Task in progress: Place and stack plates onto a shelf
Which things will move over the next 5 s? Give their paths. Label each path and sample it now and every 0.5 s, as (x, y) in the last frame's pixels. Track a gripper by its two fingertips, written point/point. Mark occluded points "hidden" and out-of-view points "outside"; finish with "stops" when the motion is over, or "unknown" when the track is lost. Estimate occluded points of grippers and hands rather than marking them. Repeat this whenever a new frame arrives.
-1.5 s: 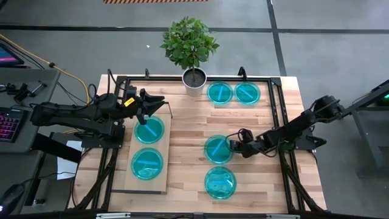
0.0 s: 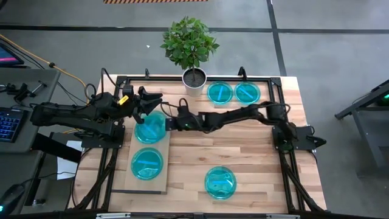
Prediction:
teal plastic plate: (219, 93) (219, 93) (219, 93) (219, 93) (219, 93) (219, 93) (219, 94) (219, 102) (219, 114) stops
robot's right gripper: (167, 124)/(167, 124) (162, 128)/(162, 128) (160, 127)/(166, 126) (190, 137)/(194, 131) (212, 139)/(217, 137) (218, 98)/(225, 98) (221, 99)/(222, 99) (222, 111)/(222, 111) (222, 137)/(222, 137) (241, 130)/(241, 130) (242, 122)/(244, 123)

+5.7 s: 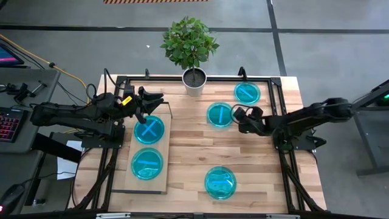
teal plastic plate: (220, 115) (220, 115) (221, 115) (206, 126) (191, 137) (174, 148) (150, 161) (147, 163) stops
robot's right gripper: (235, 113)/(239, 117) (228, 116)/(233, 119) (233, 119)/(233, 119) (233, 112)/(233, 112) (219, 126)/(219, 126) (185, 138)/(185, 138) (162, 149)/(162, 149) (157, 153)/(158, 152) (161, 152)/(165, 148) (201, 146)/(205, 139) (220, 140)/(226, 139)

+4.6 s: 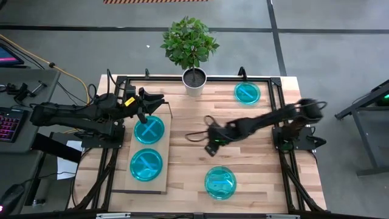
teal plastic plate: (247, 93) (247, 93) (247, 93) (247, 93) (247, 93) (247, 93) (246, 93) (246, 94) (242, 96) (236, 104) (229, 116)
robot's left gripper: (164, 96)/(164, 100) (164, 96)/(164, 100) (166, 101)/(166, 106) (167, 110)/(167, 114) (163, 98)/(165, 102) (161, 95)/(164, 100) (161, 97)/(164, 101) (161, 97)/(164, 101) (161, 97)/(164, 101) (159, 95)/(163, 99) (159, 93)/(162, 97)
robot's right gripper: (209, 146)/(214, 140) (221, 138)/(226, 138) (218, 114)/(223, 117) (245, 91)/(252, 95) (255, 100)/(261, 104) (255, 97)/(260, 103) (257, 98)/(260, 102) (256, 101)/(257, 101) (254, 97)/(254, 97) (247, 101)/(247, 101) (236, 109)/(236, 109)

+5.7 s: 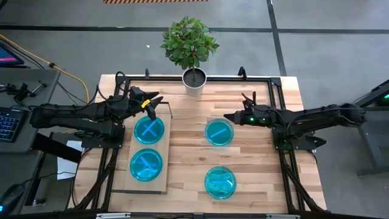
teal plastic plate: (219, 132) (219, 132) (219, 132) (219, 132) (219, 132) (216, 132) (213, 136) (197, 145) (174, 154) (151, 164) (146, 165)
robot's left gripper: (159, 93)/(163, 96) (159, 93)/(163, 96) (159, 93)/(163, 96) (158, 92)/(162, 95) (158, 92)/(162, 95) (158, 92)/(162, 95) (158, 92)/(162, 95) (158, 91)/(162, 95) (161, 92)/(164, 95) (166, 104)/(166, 110) (166, 103)/(166, 108)
robot's right gripper: (224, 116)/(224, 116) (224, 120)/(225, 120) (233, 131)/(239, 130) (233, 123)/(238, 124) (222, 125)/(228, 125) (227, 126)/(228, 126) (223, 128)/(223, 128) (213, 125)/(213, 125) (179, 131)/(179, 131) (159, 151)/(159, 151) (155, 152)/(155, 151)

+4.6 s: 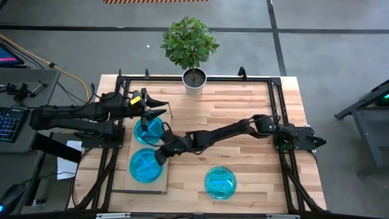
robot's right gripper: (157, 152)/(157, 152) (154, 152)/(155, 151) (172, 152)/(176, 146) (222, 165)/(225, 159) (230, 166)/(235, 163) (225, 171)/(230, 169) (223, 172)/(227, 170) (223, 171)/(227, 168) (227, 169)/(232, 166) (223, 173)/(228, 170) (226, 171)/(227, 171)

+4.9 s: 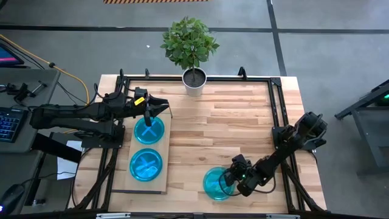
teal plastic plate: (219, 184) (210, 184) (209, 184) (209, 184) (206, 183) (203, 181) (189, 169) (173, 154) (161, 141) (151, 128) (148, 129)
robot's left gripper: (168, 101)/(169, 105) (167, 99)/(168, 103) (165, 94)/(165, 98) (165, 94)/(165, 98) (165, 94)/(165, 98) (165, 94)/(165, 98) (165, 94)/(165, 98) (159, 87)/(158, 91) stops
robot's right gripper: (225, 172)/(227, 171) (225, 173)/(225, 173) (221, 176)/(221, 176) (219, 172)/(224, 170) (214, 173)/(219, 172) (218, 173)/(218, 173) (209, 169)/(209, 169) (191, 156)/(191, 156) (180, 119)/(180, 119) (169, 123)/(169, 123) (162, 125)/(162, 125)

